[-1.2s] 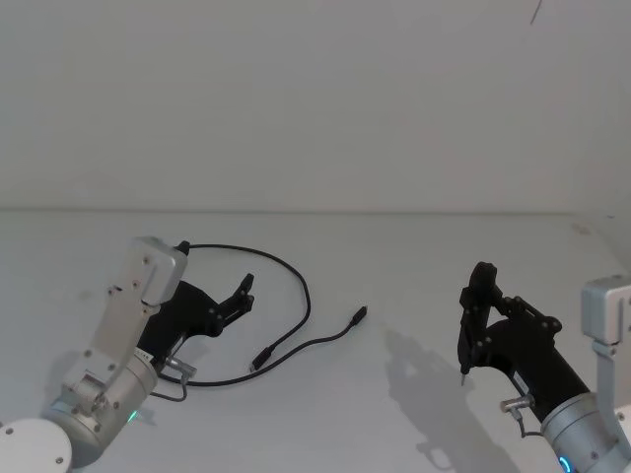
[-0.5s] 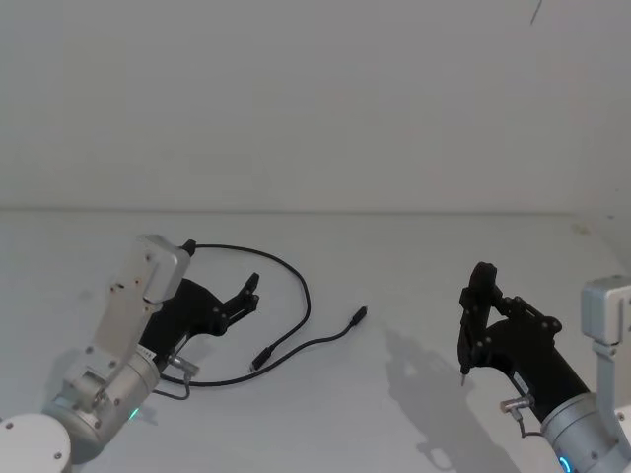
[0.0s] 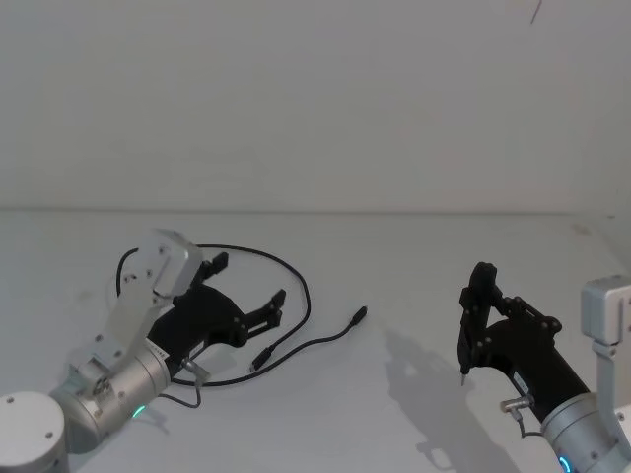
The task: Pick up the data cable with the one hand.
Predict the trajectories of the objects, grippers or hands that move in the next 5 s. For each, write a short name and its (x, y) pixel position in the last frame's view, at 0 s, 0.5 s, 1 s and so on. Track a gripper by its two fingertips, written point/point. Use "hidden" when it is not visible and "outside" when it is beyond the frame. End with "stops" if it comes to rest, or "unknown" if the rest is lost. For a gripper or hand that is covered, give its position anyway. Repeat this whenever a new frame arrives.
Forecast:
black screwdriver: (473, 316) (473, 316) (473, 316) (473, 316) (473, 316) (473, 316) (473, 314) (473, 312) (473, 312) (465, 298) (451, 278)
left gripper: (225, 255)/(283, 292) (245, 285)/(292, 329) (265, 315)/(301, 367) (275, 328)/(308, 378) (286, 323)/(319, 372) (298, 327)/(322, 359) (310, 332)/(319, 346) (316, 327)/(318, 334) (315, 314)/(317, 321) (312, 310)/(314, 317) (310, 311)/(312, 318)
right gripper: (472, 288)/(490, 283) (472, 288)/(490, 283) (472, 288)/(490, 283) (472, 288)/(490, 283) (472, 288)/(490, 283) (472, 288)/(490, 283) (472, 285)/(490, 280) (472, 284)/(490, 279) (472, 284)/(490, 279) (465, 268)/(483, 264) (454, 247)/(472, 244)

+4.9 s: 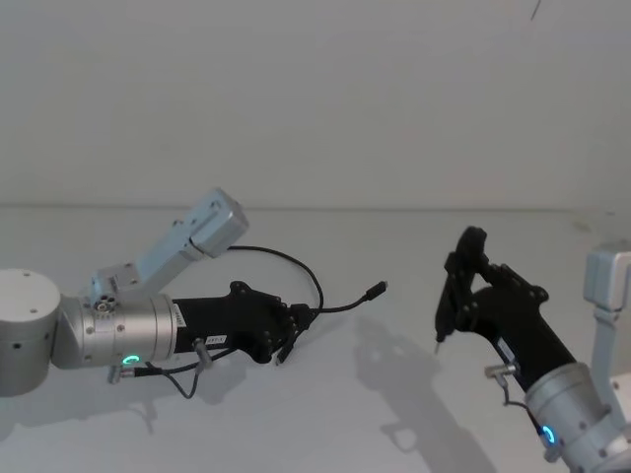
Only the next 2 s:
black screwdriver: (456, 284) (431, 256) (413, 242) (414, 230) (420, 223)
right gripper: (458, 252)/(476, 249) (436, 224)/(454, 221) (420, 211)/(438, 208) (420, 200)/(438, 197) (426, 194)/(444, 191)

